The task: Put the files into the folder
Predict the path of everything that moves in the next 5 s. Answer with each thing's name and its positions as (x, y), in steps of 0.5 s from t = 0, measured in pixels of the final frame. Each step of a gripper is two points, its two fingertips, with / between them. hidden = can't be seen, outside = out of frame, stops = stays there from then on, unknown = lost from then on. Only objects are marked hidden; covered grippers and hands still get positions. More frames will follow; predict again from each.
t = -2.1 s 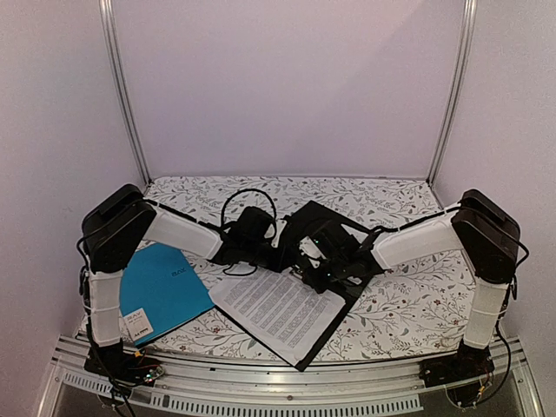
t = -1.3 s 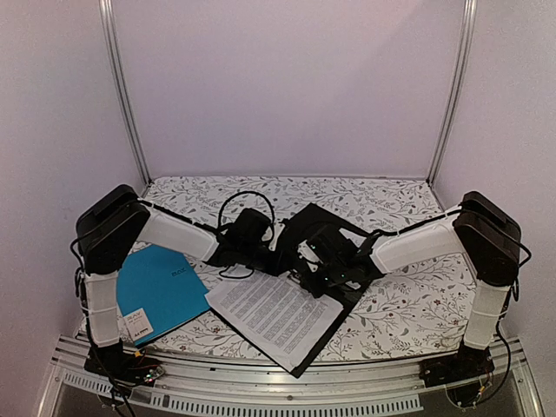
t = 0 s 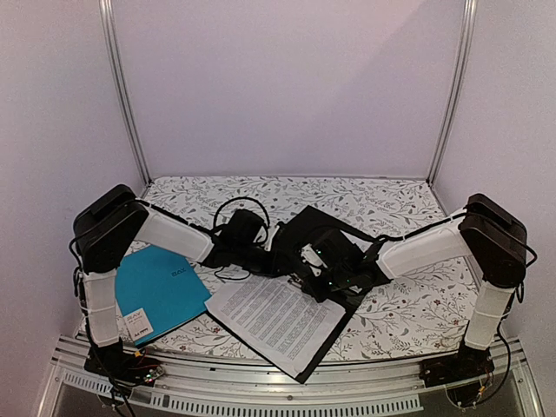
black clip folder: (294, 291) (293, 291) (292, 291) (292, 292) (293, 293) (294, 293) (295, 292) (296, 292) (300, 295) (308, 301) (308, 302)
large printed paper sheet: (276, 320) (275, 321) (276, 321) (277, 323) (279, 324) (280, 324) (282, 323) (283, 323) (288, 326) (297, 331) (298, 331)
robot's left gripper: (291, 275)/(291, 275) (288, 277)/(288, 277) (288, 276)/(288, 276) (288, 276)/(288, 276) (284, 283)/(284, 283) (285, 280)/(285, 280) (288, 278)/(288, 278) (288, 277)/(289, 277) (274, 270)/(284, 269) (250, 254)/(266, 252) (262, 250)/(277, 246)
robot's right gripper: (307, 289)/(312, 285) (306, 290)/(311, 286) (305, 290)/(310, 286) (309, 285)/(310, 285) (308, 286)/(310, 285) (308, 286)/(309, 285) (310, 284)/(311, 283) (310, 284)/(311, 283) (312, 285)/(313, 284) (318, 293)/(333, 277) (335, 285)/(364, 274)

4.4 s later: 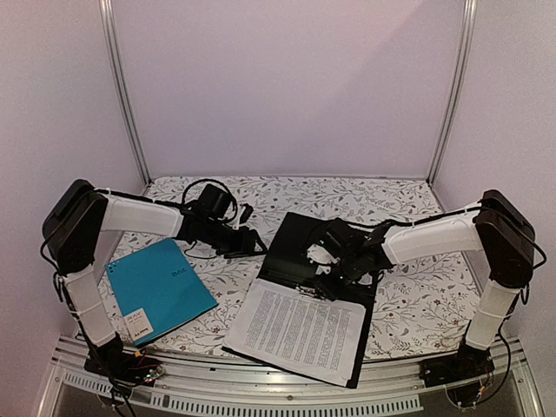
black clip folder: (308, 301) (308, 302) (308, 302) (308, 294) (304, 285) (303, 278) (332, 289) (343, 312) (356, 318) stops
large printed paper sheet: (297, 331) (298, 331) (298, 331) (299, 326) (304, 321) (312, 319) (335, 327) (346, 326) hidden hidden hidden
robot's left gripper: (251, 254)/(267, 252) (261, 248)/(277, 245) (272, 249)/(284, 245) (279, 248)/(283, 244) (274, 244)/(274, 244) (256, 250)/(256, 250) (284, 267)/(284, 267) (288, 287)/(289, 291) (275, 298)/(278, 320) (272, 286)/(280, 327) (279, 293)/(289, 326)
robot's right gripper: (318, 292)/(329, 280) (327, 282)/(355, 268) (363, 295)/(393, 297) (356, 273)/(377, 282) (356, 257)/(372, 266) (363, 237)/(380, 247) (372, 241)/(390, 251) (396, 234)/(414, 245) (396, 238)/(415, 248) (386, 251)/(407, 260) (359, 259)/(381, 265)

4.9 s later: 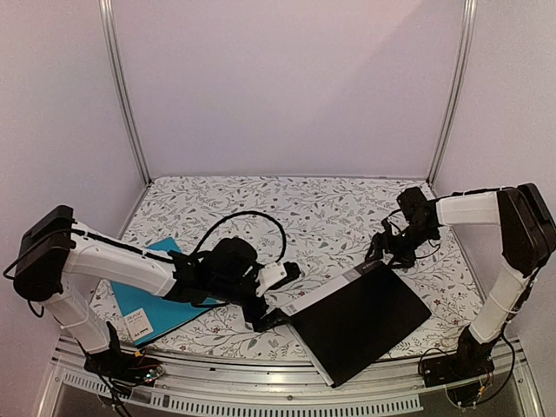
black clip folder: (357, 319) (346, 319) (339, 317) (337, 316) (332, 316) (319, 309) (315, 308) (316, 300) (294, 277) (288, 270) (288, 270)
robot's left gripper: (280, 288)/(291, 321) (271, 306)/(280, 337) (268, 308)/(277, 340) (212, 253)/(243, 263) (142, 267)/(172, 257) (172, 272)/(200, 262) (238, 290)/(262, 280) (268, 277)/(286, 266) (260, 240)/(280, 228) (225, 233)/(252, 225) (163, 263)/(193, 253)
robot's right gripper: (366, 260)/(387, 267) (329, 252)/(349, 256) (303, 248)/(325, 247) (356, 260)/(386, 259) (359, 296)/(390, 302) (324, 270)/(351, 276) (323, 271)/(350, 275) (328, 272)/(353, 276) (318, 252)/(343, 257) (323, 250)/(350, 251) (318, 250)/(344, 253)

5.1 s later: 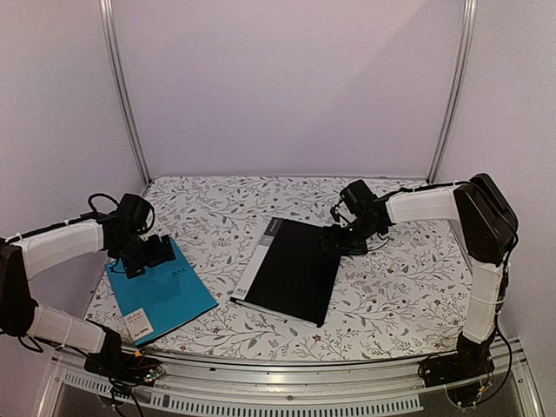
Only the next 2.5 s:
teal folder: (159, 291) (159, 291) (159, 291) (177, 274) stops
robot's left gripper: (145, 270)/(175, 257) (101, 283)/(125, 260) (114, 294)/(134, 271) (144, 253)/(163, 233) (151, 211)/(180, 198) (168, 189)/(199, 192)
robot's right gripper: (316, 251)/(341, 254) (313, 252)/(338, 254) (324, 249)/(349, 252) (333, 252)/(359, 255) (349, 245)/(378, 244) (366, 213)/(396, 208)

